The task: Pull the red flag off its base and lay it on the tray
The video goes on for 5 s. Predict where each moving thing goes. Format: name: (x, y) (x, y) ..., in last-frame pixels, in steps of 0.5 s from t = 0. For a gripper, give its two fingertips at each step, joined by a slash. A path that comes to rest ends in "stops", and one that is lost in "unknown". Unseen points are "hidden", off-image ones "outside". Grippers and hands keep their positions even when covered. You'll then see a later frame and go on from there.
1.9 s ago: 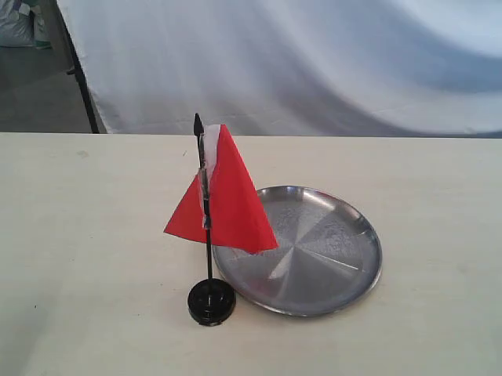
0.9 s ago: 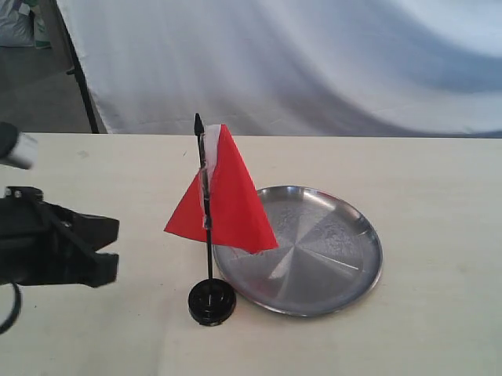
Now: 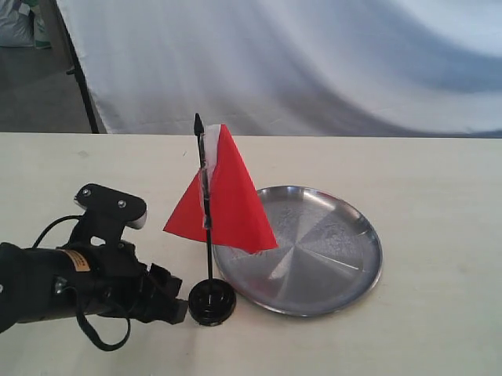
red flag on black pole: (221, 204) (221, 204) (235, 205) (230, 192) (279, 199) (329, 205) (342, 228) (345, 248) stops
robot's left gripper: (146, 277)/(179, 291) (194, 257)/(229, 275) (229, 259)/(235, 262) (236, 244)/(238, 245) (265, 207)/(267, 207) (318, 259)/(320, 260) (320, 279)/(324, 282) (309, 256)/(328, 267) (314, 175)/(314, 175) (181, 121)/(182, 121) (42, 213)/(42, 213)

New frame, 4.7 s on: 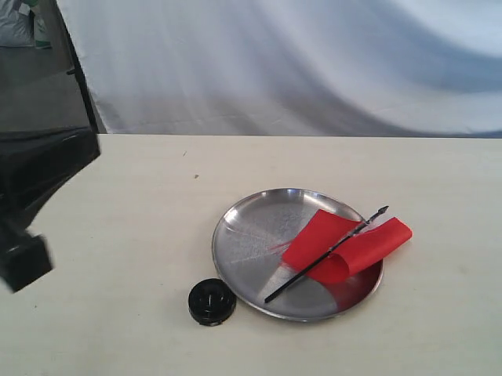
robot's left gripper: (97, 147)/(97, 148) (41, 252)/(42, 252) (41, 280)/(41, 280) (8, 289)/(8, 289) outside outside (24, 370)/(24, 370) (20, 367)/(20, 367) (22, 373)/(23, 374) outside outside

